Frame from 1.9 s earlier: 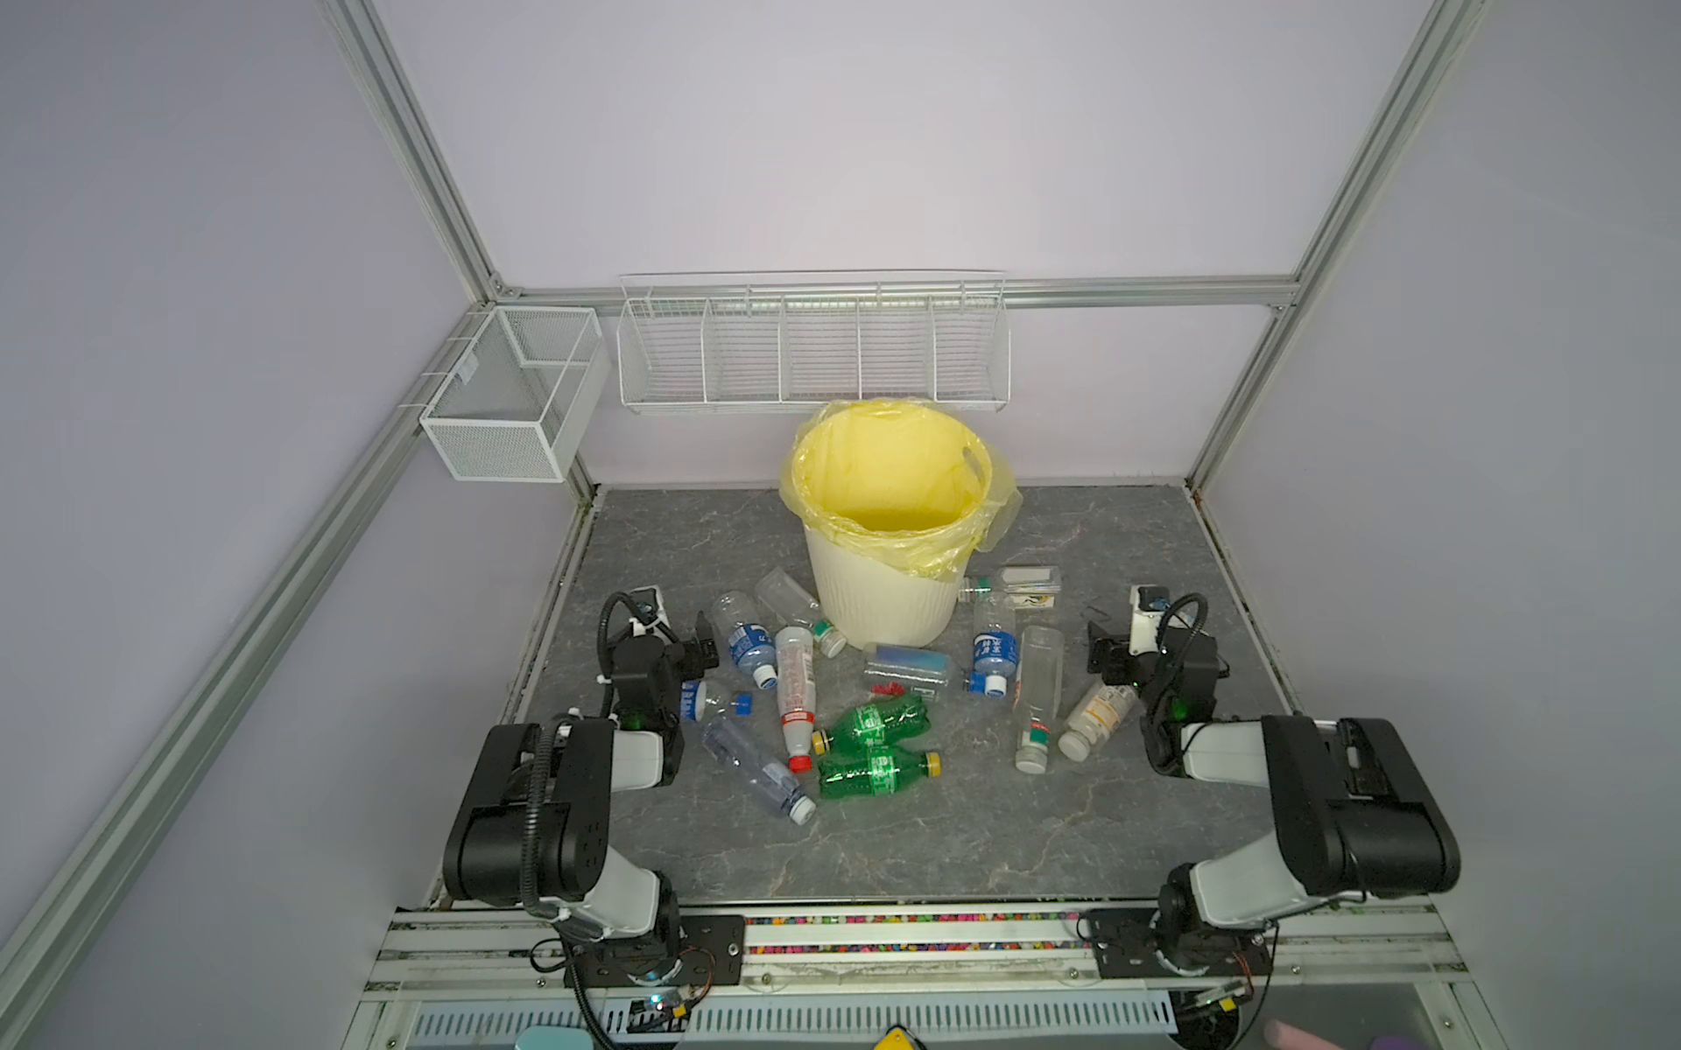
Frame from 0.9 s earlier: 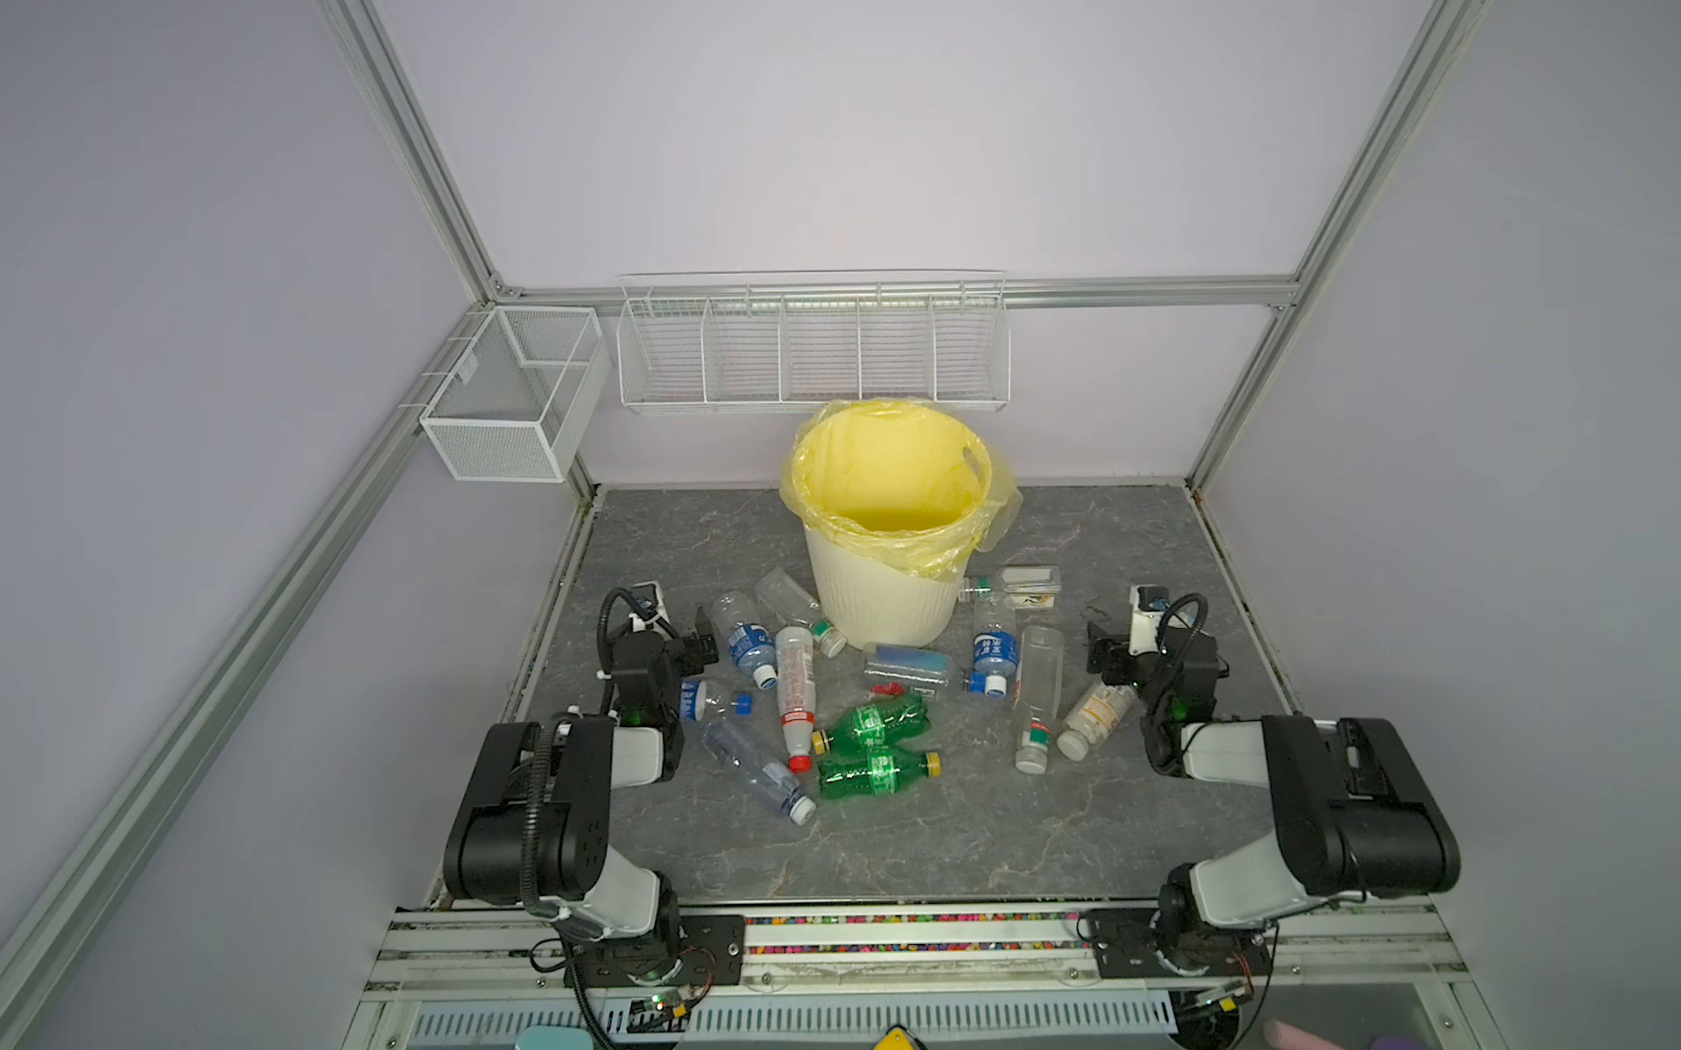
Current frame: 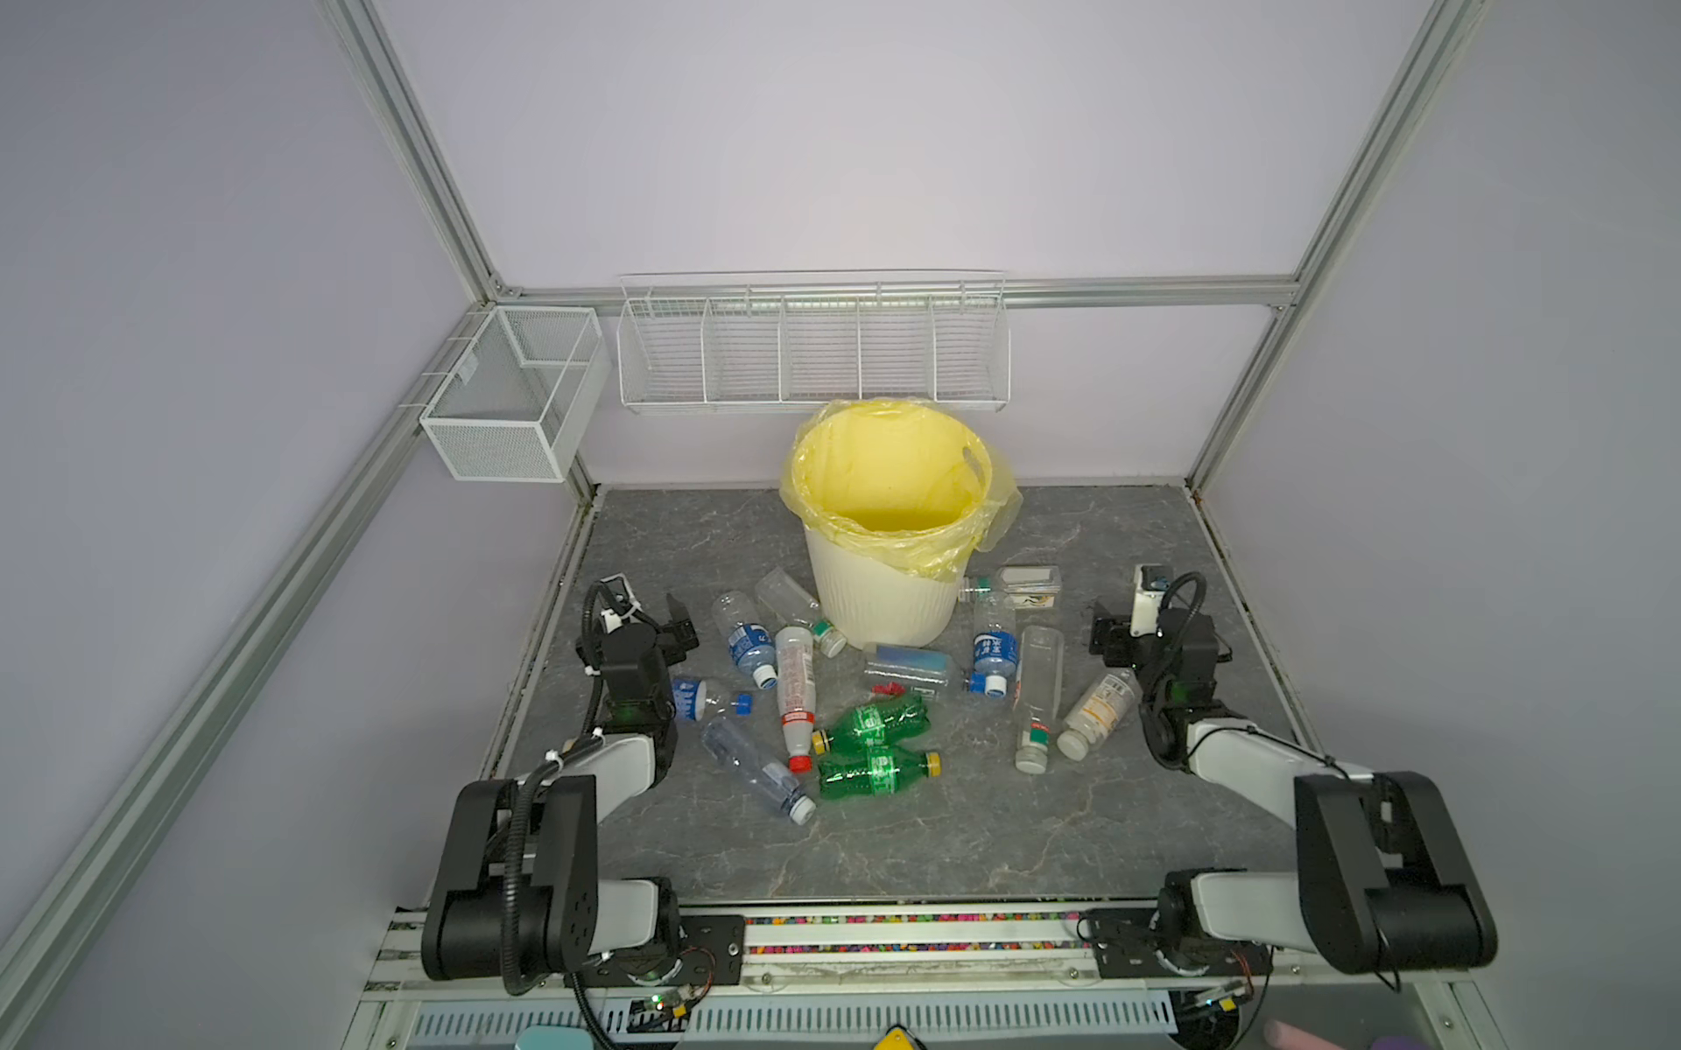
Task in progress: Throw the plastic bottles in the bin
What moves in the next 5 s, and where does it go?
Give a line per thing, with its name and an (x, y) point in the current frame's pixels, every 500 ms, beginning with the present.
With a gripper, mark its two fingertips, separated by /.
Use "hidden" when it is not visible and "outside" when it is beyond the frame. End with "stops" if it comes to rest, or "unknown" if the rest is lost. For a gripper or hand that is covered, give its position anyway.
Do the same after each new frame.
clear bottle with orange-white label: (1098, 709) (1098, 709) (1098, 709) (1098, 709) (1098, 709) (1099, 715) (1103, 718) (1116, 696) (1122, 656) (1122, 604) (1129, 554)
left gripper: (633, 598)/(670, 593) (615, 585)/(651, 577) (657, 601)/(680, 588) (681, 620)/(708, 623) (703, 639)/(733, 656) (707, 646)/(738, 667) stops
right gripper: (1095, 606)/(1132, 606) (1111, 580)/(1148, 580) (1106, 627)/(1132, 614) (1097, 662)/(1123, 668) (1087, 693)/(1115, 715) (1085, 701)/(1116, 721) (1086, 703)/(1121, 718) (1093, 684)/(1133, 696) (1093, 647)/(1139, 657) (1090, 596)/(1143, 606) (1098, 549)/(1153, 559)

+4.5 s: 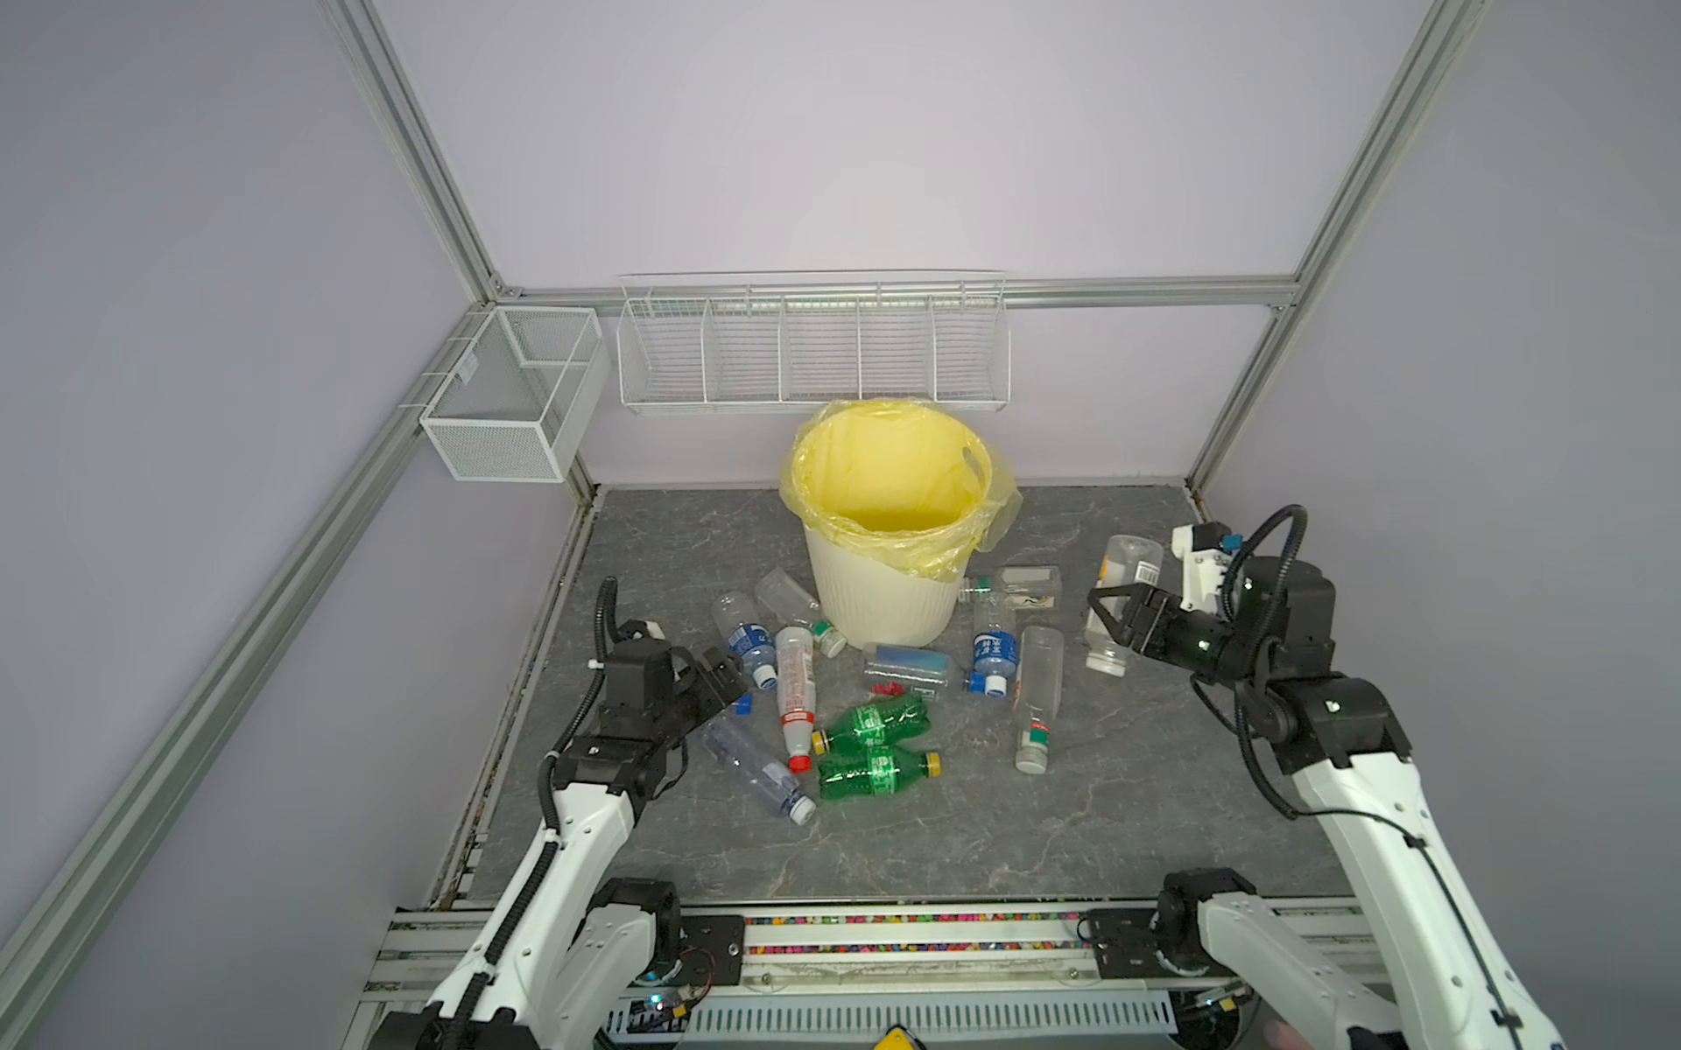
clear bottle with orange-white label: (1122, 604) (1129, 554) (1043, 477) (974, 415) hidden hidden hidden hidden hidden hidden hidden
left gripper: (712, 648)/(746, 675) (712, 648)/(746, 675) (709, 651)/(742, 678) (706, 654)/(738, 680) (702, 654)/(735, 681) (699, 655)/(733, 683) (700, 659)/(734, 687) (701, 664)/(735, 690) (712, 689)/(746, 717) (726, 707)/(758, 734) (730, 717)/(762, 740)
right gripper: (1090, 596)/(1143, 606) (1098, 549)/(1153, 559) (1012, 473)/(1067, 482) (946, 423)/(1000, 431) (960, 477)/(1008, 486) (977, 532)/(1018, 543) (1005, 593)/(1040, 606) (1032, 654)/(1061, 669) (1039, 673)/(1064, 686) stops

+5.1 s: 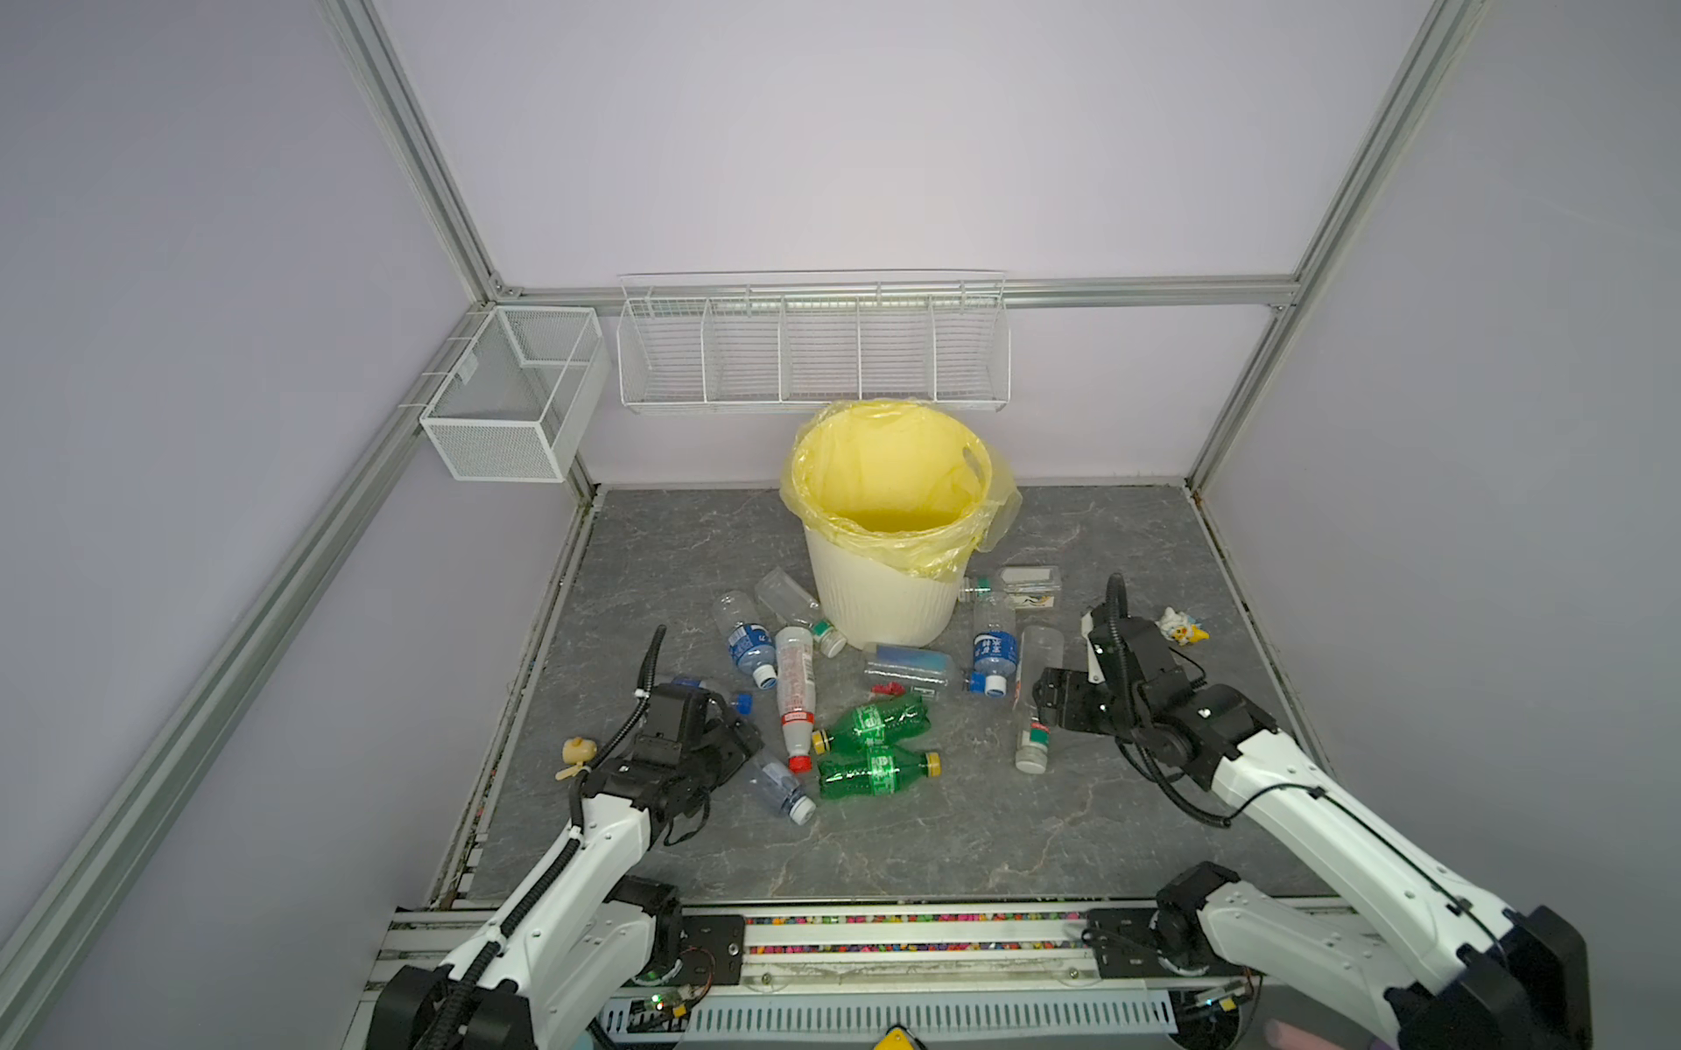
bluish clear bottle with white cap: (754, 764) (752, 768) (757, 762) (765, 751) (773, 722) (779, 670) (786, 606) (799, 534) (859, 494) (927, 491) hidden
left gripper: (730, 719)/(762, 740) (726, 743)/(756, 738) (729, 745)/(756, 730) (735, 737)/(760, 720) (741, 708)/(765, 686) (746, 655)/(773, 625) (752, 595)/(783, 558) (763, 524)/(793, 483) (793, 423)/(827, 410) (805, 373)/(849, 395) (784, 475)/(823, 491)

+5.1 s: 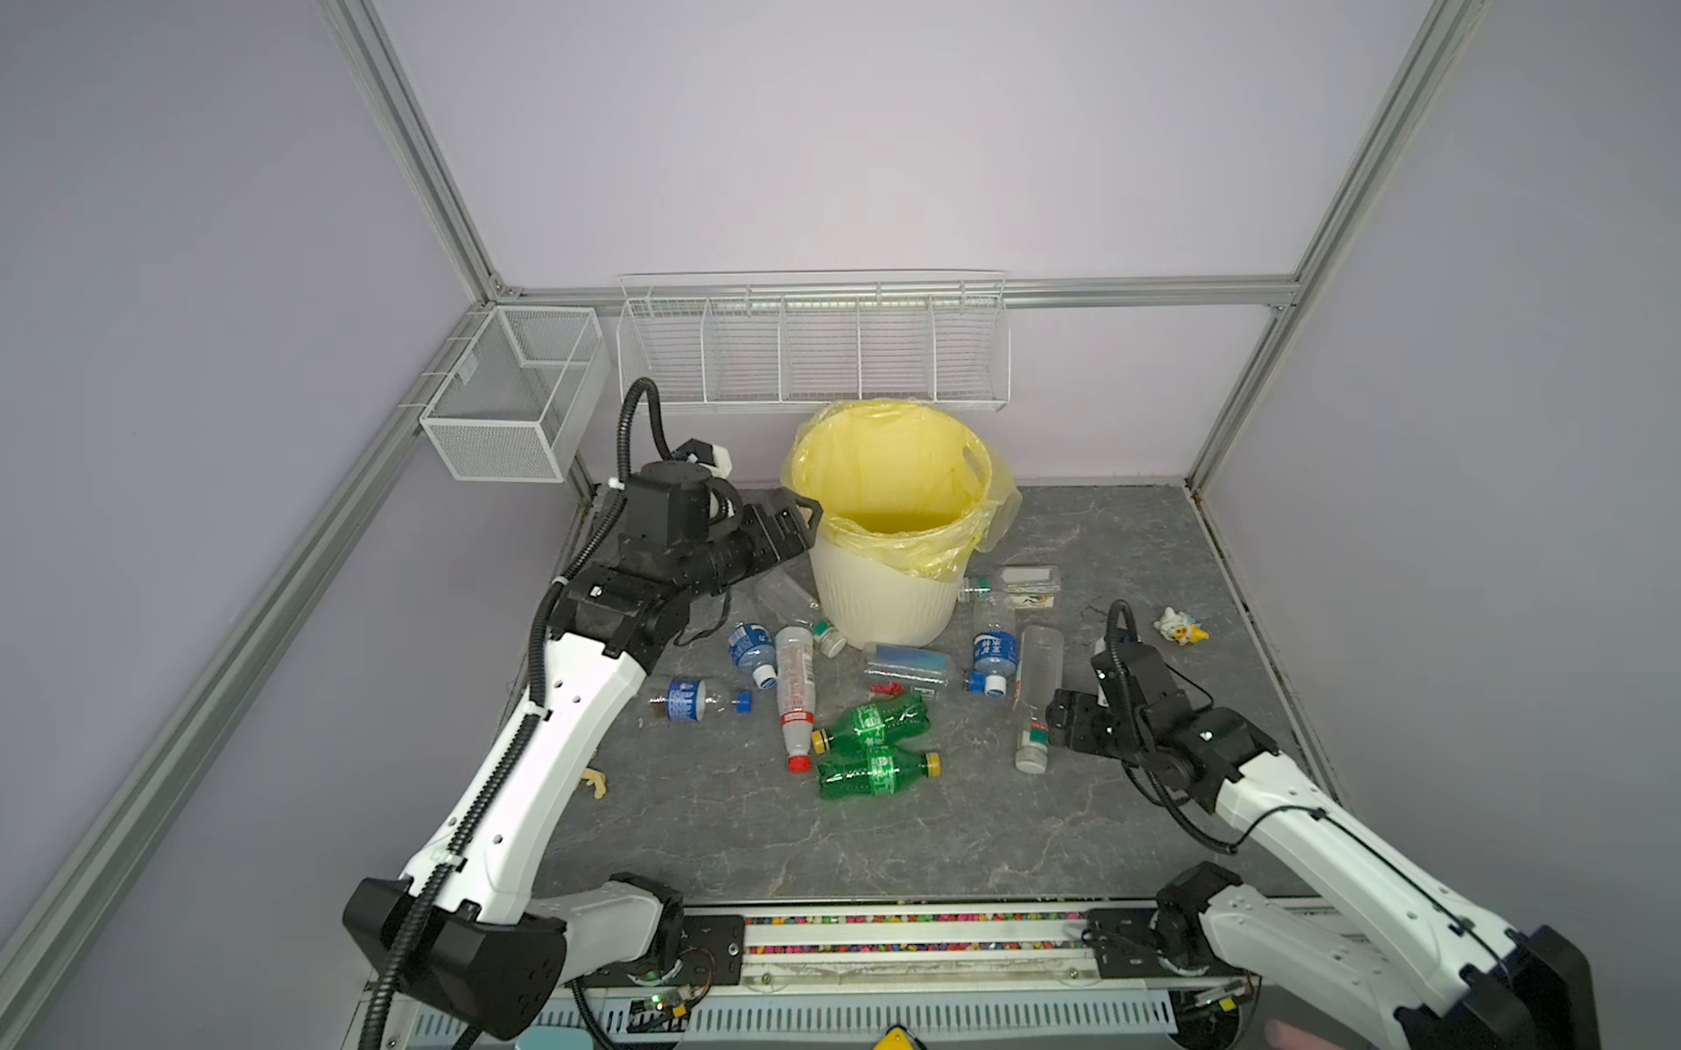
tall clear bottle with green neck band: (1038, 696) (1038, 696) (1038, 696) (1038, 696) (1038, 696) (1038, 696) (1038, 696) (1048, 709) (1061, 711) (1074, 704) (1087, 684)
left gripper: (785, 493)/(822, 509) (775, 568)/(806, 592) (772, 621)/(799, 643) (770, 641)/(794, 662) (765, 645)/(791, 666) (761, 647)/(787, 668) stops
right gripper: (1045, 706)/(1069, 719) (1037, 702)/(1063, 713) (1025, 688)/(1057, 697) (1018, 673)/(1056, 680) (1014, 669)/(1054, 675) (1012, 669)/(1053, 675) (1014, 672)/(1053, 677) (1024, 685)/(1064, 690) (1038, 685)/(1077, 693) (1050, 680)/(1092, 688) (1063, 660)/(1107, 671)

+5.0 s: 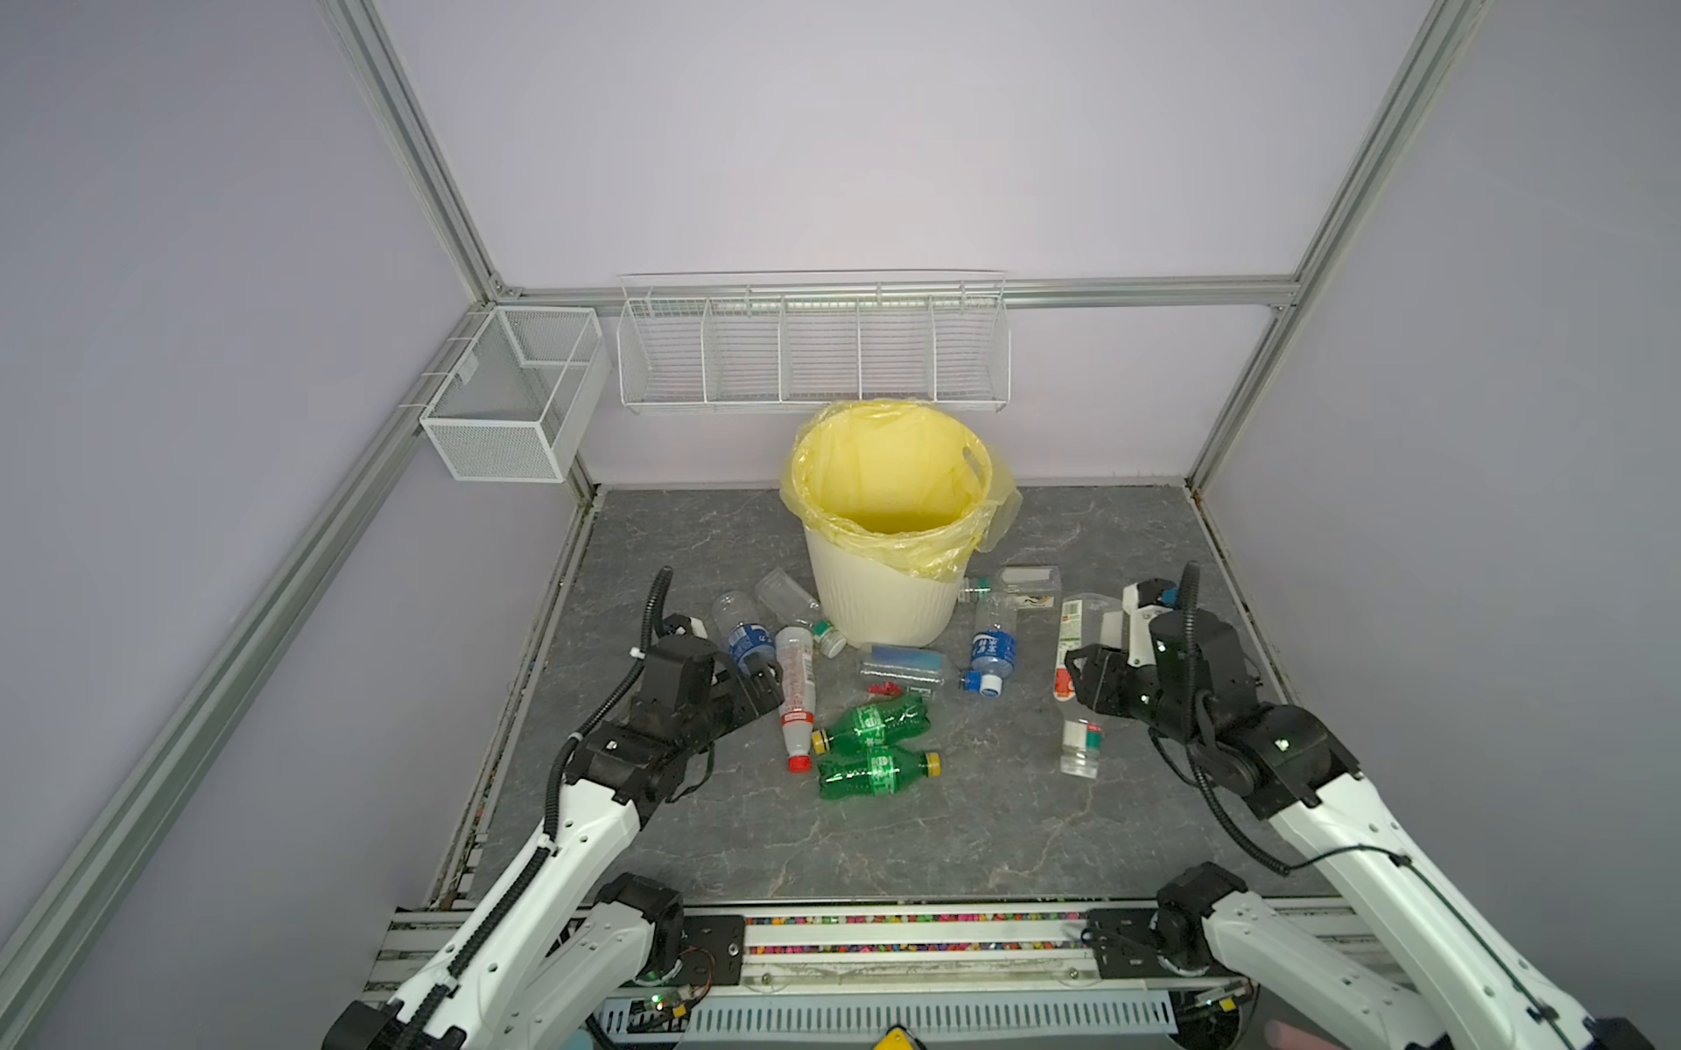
tall clear bottle with green neck band: (1087, 682) (1095, 661) (1095, 623) (1091, 601) (1087, 596) hidden hidden hidden hidden hidden hidden
right gripper: (1064, 659)/(1108, 669) (1074, 640)/(1119, 651) (1072, 601)/(1122, 611) (1067, 579)/(1118, 589) (1052, 556)/(1104, 568) (994, 476)/(1044, 494) (944, 409)/(991, 432) (995, 512)/(1038, 530) (1006, 593)/(1043, 606) (1020, 623)/(1056, 636) (1034, 652)/(1067, 665)

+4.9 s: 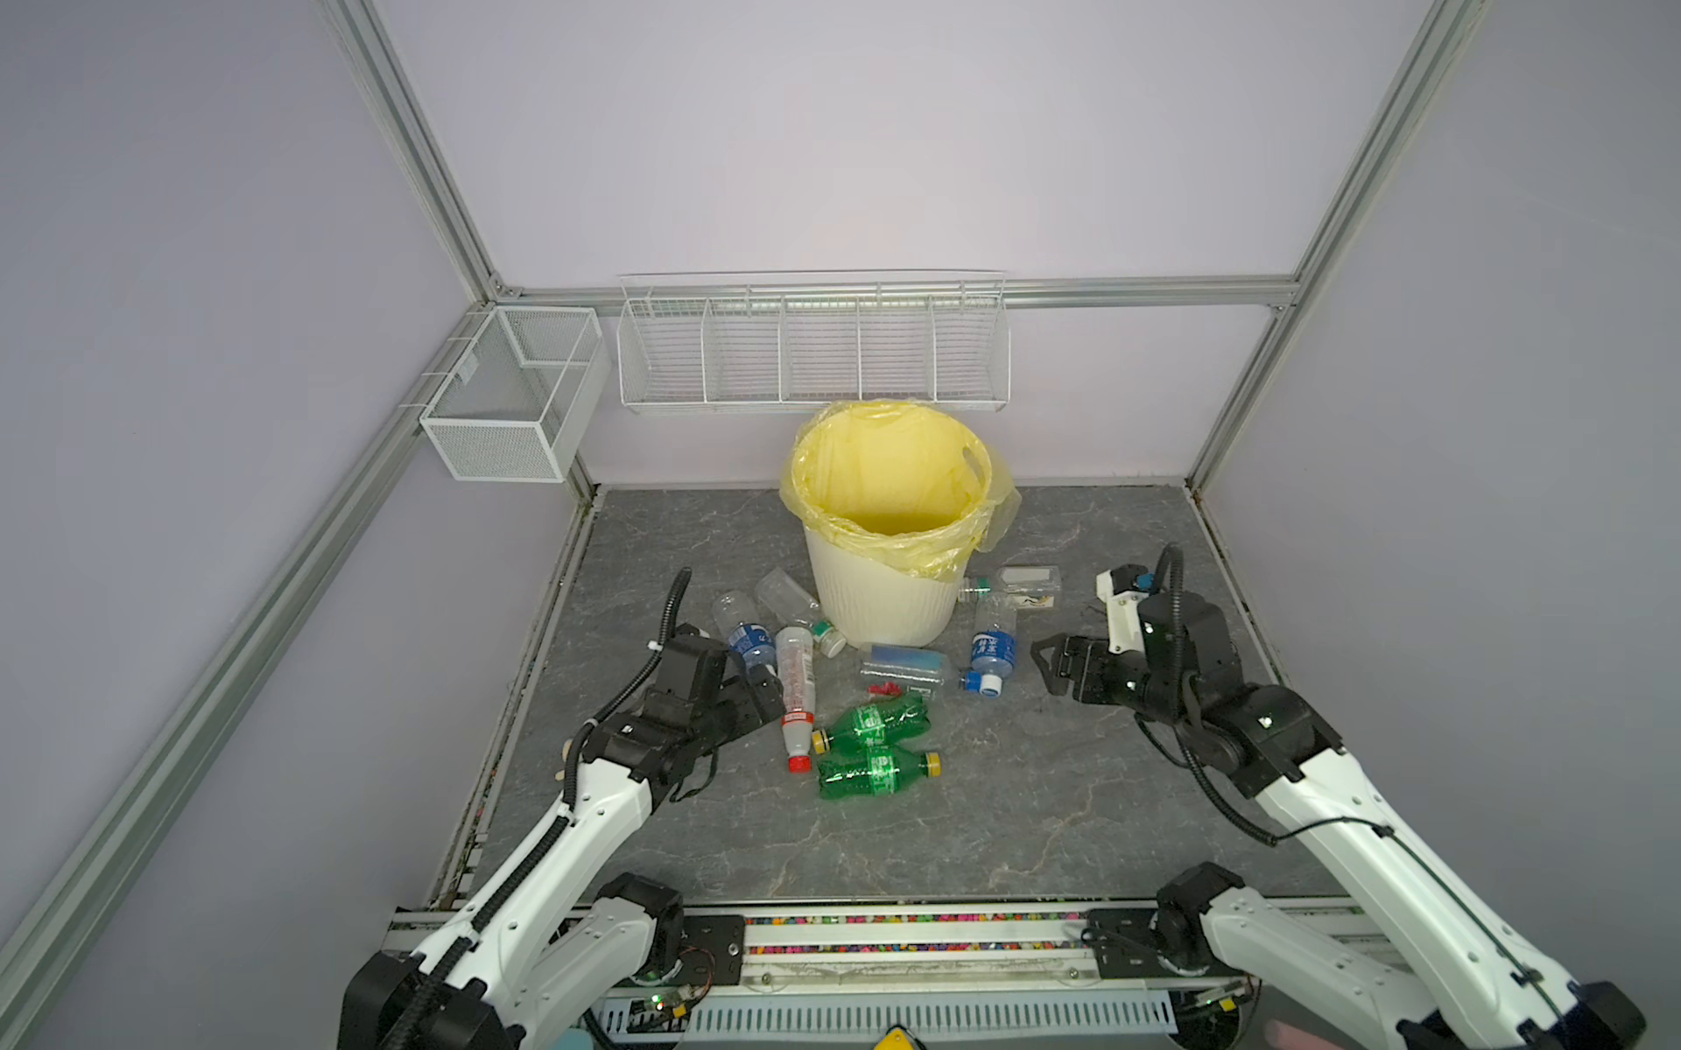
blue-label bottle with blue cap: (691, 701) (691, 701) (691, 701) (691, 701) (691, 704) (693, 705) (701, 700) (710, 697) (724, 694) (740, 679) (749, 646)
left gripper: (759, 667)/(783, 693) (722, 651)/(730, 690) (709, 660)/(708, 705) (698, 669)/(688, 722) (697, 678)/(679, 742) (704, 683)/(684, 737) (711, 682)/(689, 730) (719, 680)/(695, 721) (735, 676)/(712, 711) (752, 661)/(729, 696) (756, 630)/(733, 664)
right gripper: (1030, 646)/(1064, 659) (1045, 669)/(1077, 680) (1060, 682)/(1090, 694) (1072, 693)/(1101, 706) (1072, 693)/(1101, 706) (1076, 693)/(1104, 706) (1077, 699)/(1106, 711) (1074, 705)/(1103, 717) (1065, 714)/(1093, 726) (1054, 719)/(1081, 729) (1045, 717)/(1074, 724)

